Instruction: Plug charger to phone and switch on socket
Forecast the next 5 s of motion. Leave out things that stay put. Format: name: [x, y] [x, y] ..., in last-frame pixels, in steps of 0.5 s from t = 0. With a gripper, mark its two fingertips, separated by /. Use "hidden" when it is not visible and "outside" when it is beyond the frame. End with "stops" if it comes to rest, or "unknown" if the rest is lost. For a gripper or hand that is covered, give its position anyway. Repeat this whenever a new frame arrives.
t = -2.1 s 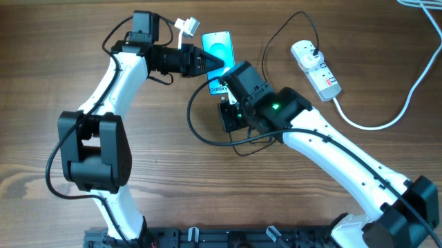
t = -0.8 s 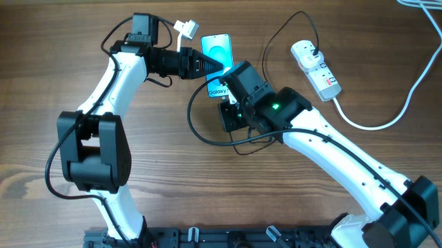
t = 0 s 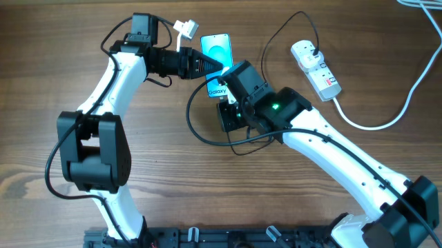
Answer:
phone with blue screen: [218, 65] [218, 65] [217, 64] [216, 65] [216, 67] [217, 76] [227, 91] [234, 98] [237, 101] stops
black charger cable: [268, 88] [268, 88] [268, 88] [268, 88] [267, 88] [267, 91] [270, 96] [274, 99] stops
robot's left gripper: [221, 67]/[221, 67] [221, 67]/[221, 67] [221, 67]/[221, 67] [218, 65]/[218, 65] [219, 69]/[219, 69] [217, 79]/[217, 79] [227, 96]/[227, 96] [223, 100]/[225, 99] [207, 107]/[216, 105] [169, 69]/[201, 71] [168, 69]/[201, 71]
robot's right gripper: [224, 112]/[225, 112] [224, 112]/[224, 112] [226, 110]/[226, 110] [222, 107]/[223, 107] [219, 82]/[222, 81] [239, 75]/[265, 74] [283, 74]/[320, 81] [284, 77]/[321, 84] [285, 78]/[323, 84] [346, 35]/[379, 51] [334, 56]/[363, 65]

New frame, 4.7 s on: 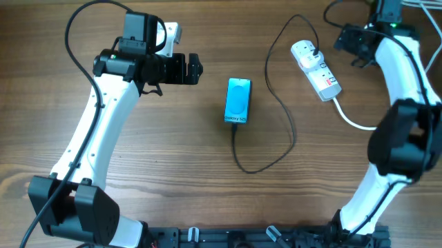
robot's right gripper: [343, 43]/[374, 55] [329, 59]/[359, 67] [325, 63]/[355, 71] [326, 65]/[354, 73] [323, 66]/[352, 74] [324, 63]/[354, 72] [329, 85]/[369, 95] [339, 112]/[379, 126] [333, 107]/[372, 119] [320, 127]/[358, 126] [318, 124]/[357, 119]

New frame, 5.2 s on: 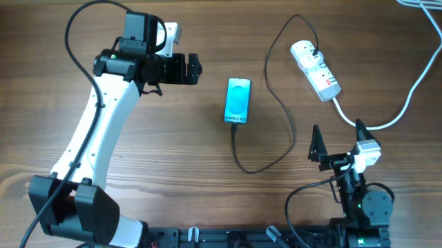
robot's left gripper: [167, 69]/[200, 71] [167, 69]/[200, 71] [167, 69]/[200, 71] [167, 69]/[200, 71] [167, 69]/[200, 71] [145, 91]/[180, 93] [122, 120]/[158, 120] [120, 137]/[157, 138] [118, 127]/[155, 129] [111, 131]/[147, 128] [114, 132]/[151, 131]

